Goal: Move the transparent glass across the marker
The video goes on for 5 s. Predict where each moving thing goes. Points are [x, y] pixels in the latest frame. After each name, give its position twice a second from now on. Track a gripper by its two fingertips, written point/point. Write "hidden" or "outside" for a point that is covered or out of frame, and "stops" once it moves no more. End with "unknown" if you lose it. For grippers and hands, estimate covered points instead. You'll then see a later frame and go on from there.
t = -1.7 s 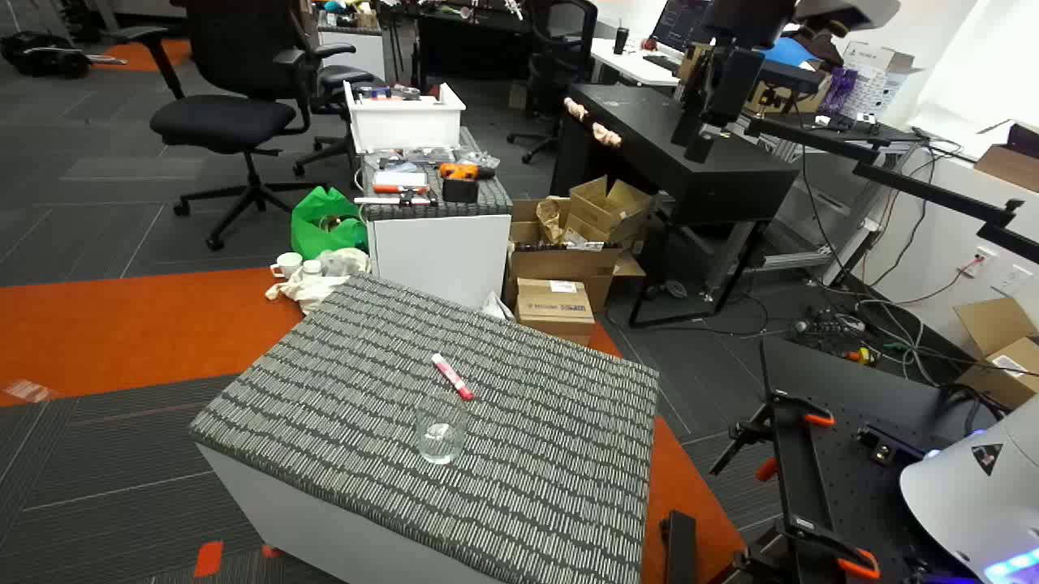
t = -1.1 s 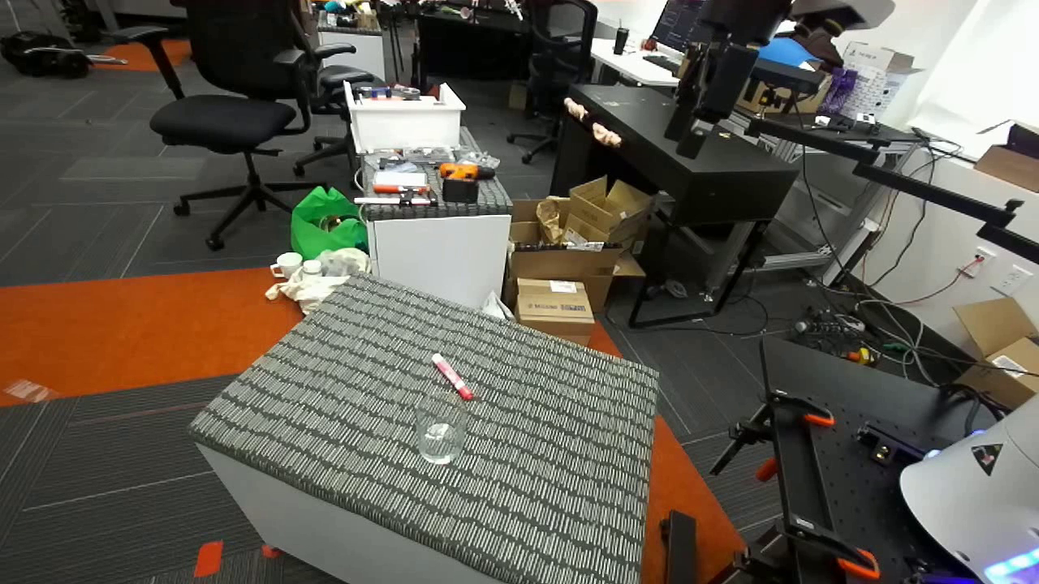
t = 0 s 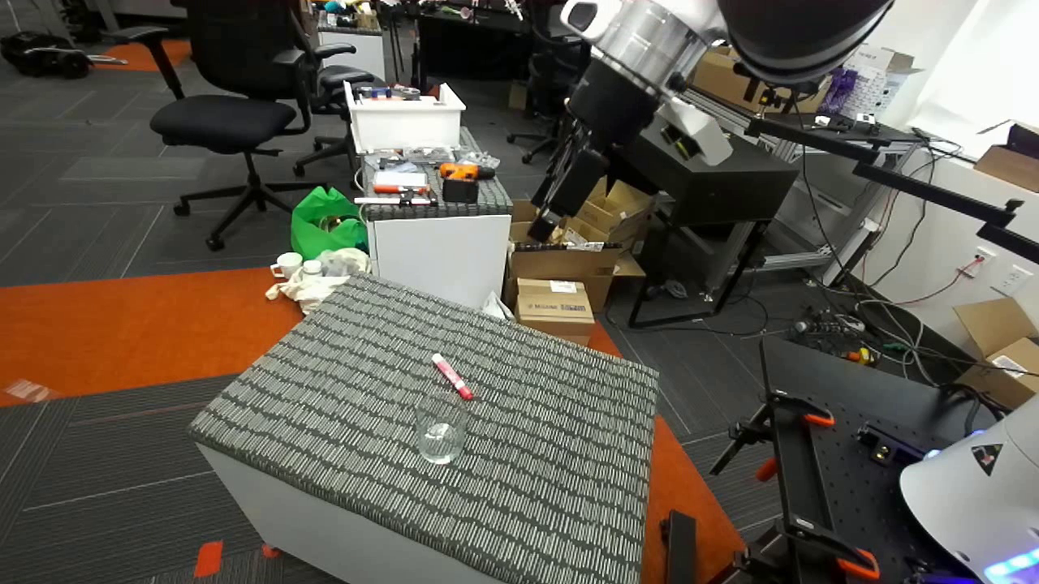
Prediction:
gripper: [538, 202]/[537, 233] [492, 253]/[486, 288] [474, 283]/[467, 319] [469, 298]/[463, 335] [471, 301]/[466, 338] [457, 322]/[450, 359] [445, 348]/[434, 384] [444, 358]/[429, 393] [449, 367]/[433, 400] [457, 376]/[440, 409] [452, 386]/[444, 402]

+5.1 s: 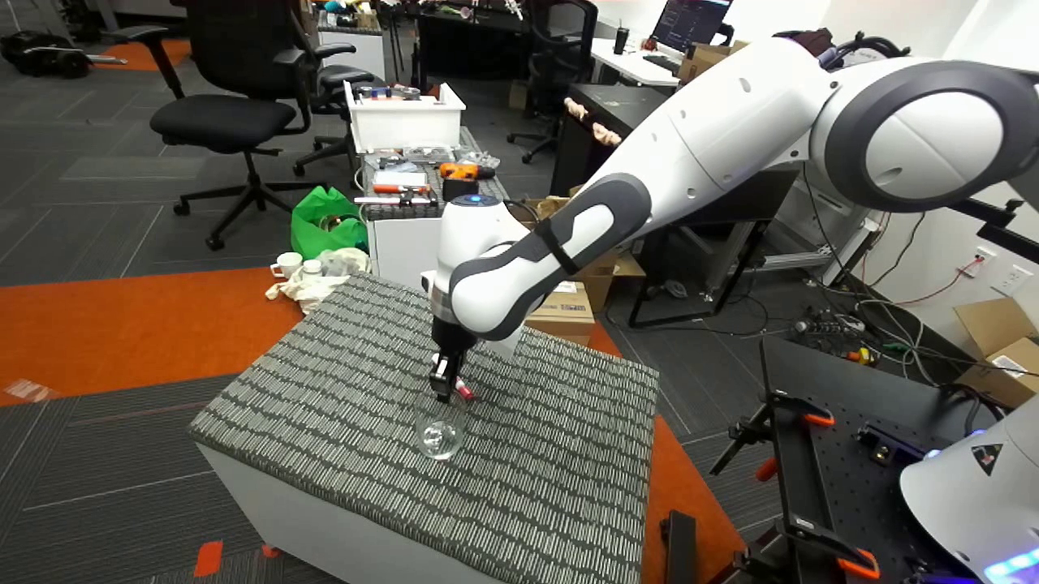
transparent glass: [437, 423] [429, 421] [425, 406] [428, 375] [440, 355] [454, 343] [467, 335] [479, 331] [486, 332] stops
gripper: [449, 388]/[444, 399] [442, 392]/[441, 394] [435, 383]/[434, 385] [438, 348]/[437, 349] [453, 332]/[452, 333] [469, 323]/[467, 324] [485, 318]/[484, 319] [496, 316]/[495, 317] [505, 315]/[503, 315] [511, 312]/[498, 317] [516, 302]/[485, 314]

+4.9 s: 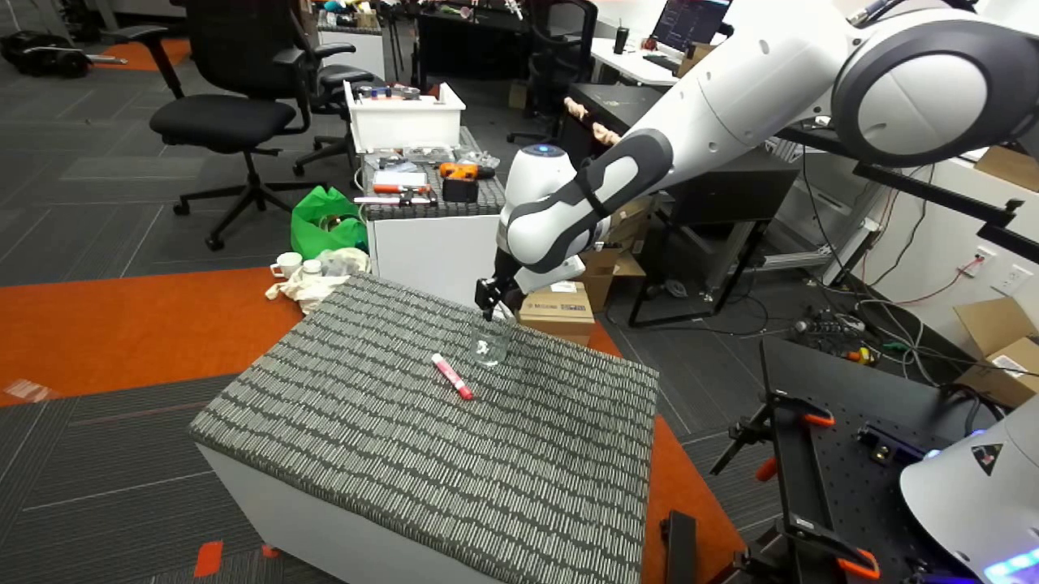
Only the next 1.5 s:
gripper: [516, 306]/[489, 317] [512, 284]/[478, 297] [510, 271]/[477, 285] [509, 271]/[479, 288]

